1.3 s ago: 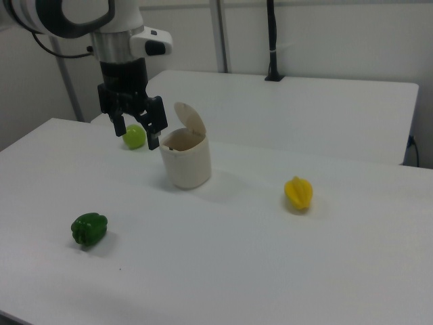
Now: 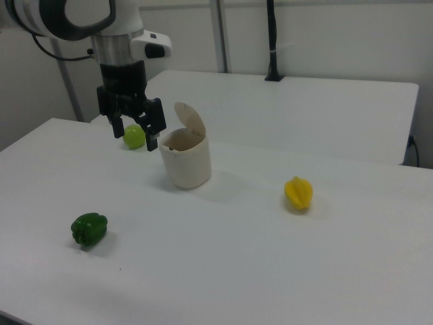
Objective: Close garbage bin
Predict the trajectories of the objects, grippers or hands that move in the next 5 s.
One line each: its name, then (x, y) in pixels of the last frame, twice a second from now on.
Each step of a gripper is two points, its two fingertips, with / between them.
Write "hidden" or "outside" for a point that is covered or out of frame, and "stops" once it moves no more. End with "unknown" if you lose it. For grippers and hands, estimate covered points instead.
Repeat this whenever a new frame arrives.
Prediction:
gripper: (151, 148)/(121, 136) (146, 148)/(117, 137) (132, 145)/(117, 138) (121, 143)/(120, 143) (142, 131)/(142, 131) (162, 106)/(162, 106) (168, 85)/(168, 85) (188, 76)/(188, 76) (195, 85)/(195, 85) (193, 92)/(193, 92) (195, 102)/(194, 101)

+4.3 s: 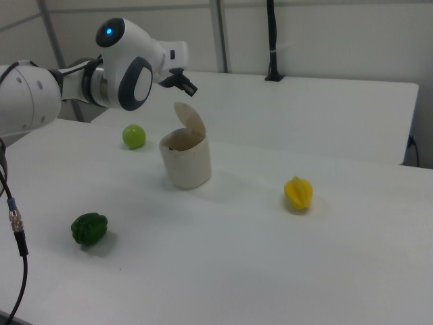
gripper: (194, 90)/(194, 90) (194, 98)/(194, 97) (192, 118)/(191, 118) (180, 136)/(180, 136) (178, 145)/(178, 145) (179, 147)/(178, 147) (176, 147)/(176, 147) (174, 146)/(174, 146) (176, 131)/(176, 131) (157, 139)/(152, 136) (136, 147)/(114, 135)

